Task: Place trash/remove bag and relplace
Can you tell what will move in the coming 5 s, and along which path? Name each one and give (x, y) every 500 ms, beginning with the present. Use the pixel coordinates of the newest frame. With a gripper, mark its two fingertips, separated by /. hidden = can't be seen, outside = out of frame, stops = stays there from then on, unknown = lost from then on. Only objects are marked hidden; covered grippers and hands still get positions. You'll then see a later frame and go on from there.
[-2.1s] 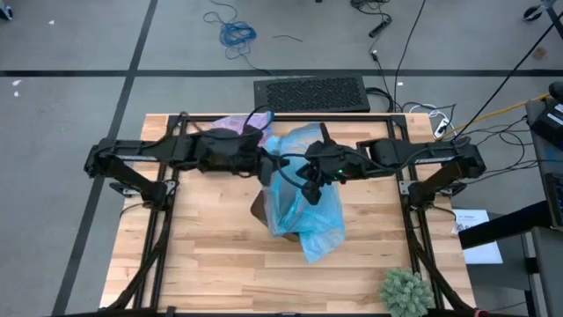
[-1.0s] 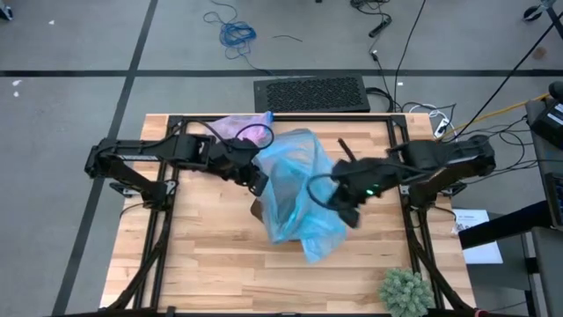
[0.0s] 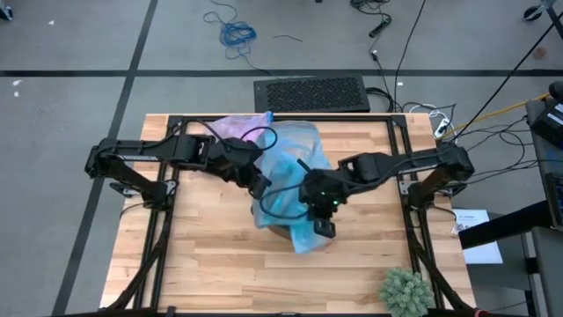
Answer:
blue plastic trash bag: (291, 183) (286, 176) (285, 169) (287, 169) (287, 169) (288, 170) (291, 173) (292, 174) (292, 175) (294, 176) (297, 182)
robot's left gripper: (271, 183)/(271, 183) (270, 181)/(270, 181) (266, 177)/(266, 177) (266, 176)/(266, 176) (261, 176)/(261, 176) (257, 174)/(257, 174) (252, 170)/(252, 170) (249, 176)/(249, 176) (246, 181)/(246, 181) (237, 179)/(237, 179) (240, 186)/(240, 186)
robot's right gripper: (307, 219)/(307, 219) (295, 212)/(295, 212) (294, 209)/(294, 209) (299, 215)/(299, 215) (299, 194)/(299, 194) (291, 209)/(291, 209) (288, 212)/(288, 212) (293, 210)/(293, 207) (289, 209)/(286, 197) (287, 209)/(287, 208) (299, 230)/(299, 230)

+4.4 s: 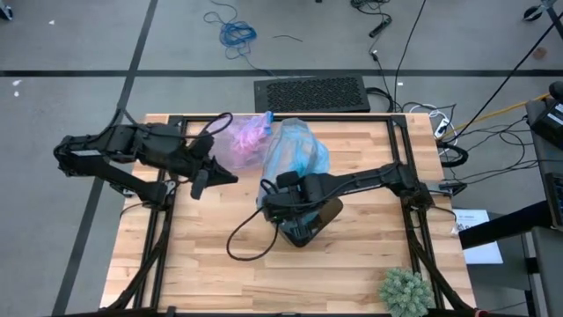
blue plastic trash bag: (293, 175) (296, 181) (299, 186) (298, 188) (298, 190) (297, 193) (297, 196) (294, 197) (293, 197) (296, 193) (298, 193)
robot's left gripper: (238, 180)/(238, 180) (236, 180)/(236, 180) (259, 209)/(258, 212) (279, 192)/(279, 192) (282, 194)/(282, 194) (264, 210)/(264, 210) (263, 212)/(263, 212) (259, 215)/(259, 215) (255, 215)/(255, 215) (260, 206)/(260, 206) (264, 205)/(264, 205)
robot's right gripper: (287, 209)/(286, 207) (298, 222)/(298, 222) (306, 248)/(306, 248) (306, 248)/(306, 248) (307, 248)/(307, 248) (310, 243)/(310, 243) (319, 249)/(319, 249) (312, 258)/(312, 258) (314, 253)/(314, 253) stops

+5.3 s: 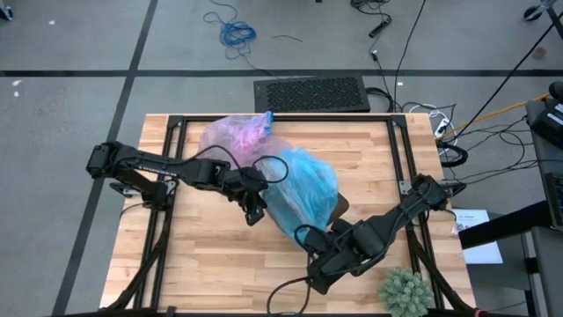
robot's right gripper: (313, 265)/(321, 251) (311, 235)/(317, 225) (291, 210)/(295, 201) (295, 202)/(298, 196) (302, 199)/(302, 199) (295, 221)/(303, 205) (296, 202)/(297, 201) (305, 204)/(305, 204) (303, 223)/(307, 216) (298, 210)/(300, 207) (302, 212)/(302, 212)

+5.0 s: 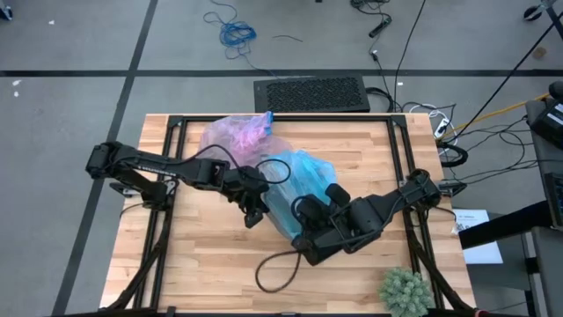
blue plastic trash bag: (300, 196) (300, 198) (299, 197) (300, 198) (298, 198) (294, 200) (290, 204) (287, 204) (284, 205) stops
dark brown trash bin: (306, 208) (306, 208) (306, 208) (306, 208) (305, 208) (301, 208) (296, 209) (294, 209) stops
robot's left gripper: (268, 211)/(268, 211) (267, 204)/(267, 204) (264, 198)/(264, 198) (278, 200)/(278, 200) (281, 203)/(281, 203) (277, 208)/(277, 208) (270, 209)/(270, 209) (269, 209)/(269, 209) (267, 208)/(267, 208) (263, 209)/(263, 209) (259, 208)/(259, 208)
robot's right gripper: (302, 212)/(302, 212) (291, 214)/(291, 214) (286, 208)/(286, 208) (284, 208)/(284, 208) (296, 199)/(296, 199) (297, 203)/(297, 203) (299, 203)/(299, 203) (283, 210)/(283, 210) (296, 208)/(296, 208) (304, 198)/(304, 198) (278, 212)/(278, 212)

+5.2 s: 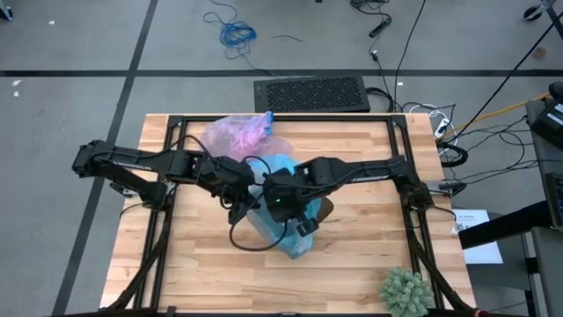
blue plastic trash bag: (283, 205) (282, 205) (282, 205) (281, 204) (281, 205) (282, 207) (287, 211) (289, 216) (288, 216) (285, 215) (281, 213)
robot's left gripper: (259, 206)/(259, 206) (261, 202)/(261, 202) (261, 201)/(261, 201) (268, 193)/(268, 193) (261, 202)/(261, 202) (268, 198)/(268, 198) (262, 217)/(262, 217) (268, 228)/(268, 228) (274, 206)/(274, 206) (271, 203)/(268, 211) (277, 187)/(276, 194)
robot's right gripper: (282, 211)/(282, 211) (297, 199)/(297, 199) (302, 197)/(302, 197) (288, 203)/(288, 203) (284, 219)/(284, 219) (281, 227)/(281, 227) (309, 247)/(309, 247) (320, 245)/(320, 245) (309, 231)/(310, 225) (308, 234)/(310, 223) (304, 233)/(306, 223)

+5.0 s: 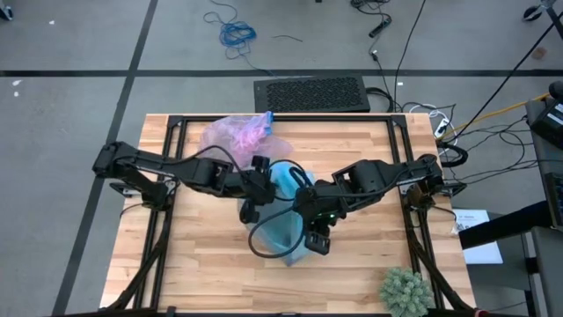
robot's left gripper: (277, 187)/(276, 194) (286, 173)/(286, 174) (295, 166)/(295, 166) (295, 162)/(295, 162) (300, 171)/(300, 171) (300, 174)/(300, 174) (307, 175)/(307, 175) (314, 178)/(314, 178) (317, 179)/(317, 179) (318, 182)/(318, 182) (313, 183)/(313, 183)
robot's right gripper: (304, 233)/(306, 223) (292, 213)/(292, 208) (283, 194)/(283, 189) (301, 200)/(301, 200) (298, 220)/(298, 220) (303, 208)/(303, 208) (312, 227)/(312, 227) (315, 234)/(315, 234) (320, 243)/(320, 243) (321, 242)/(321, 242) (326, 234)/(326, 234)

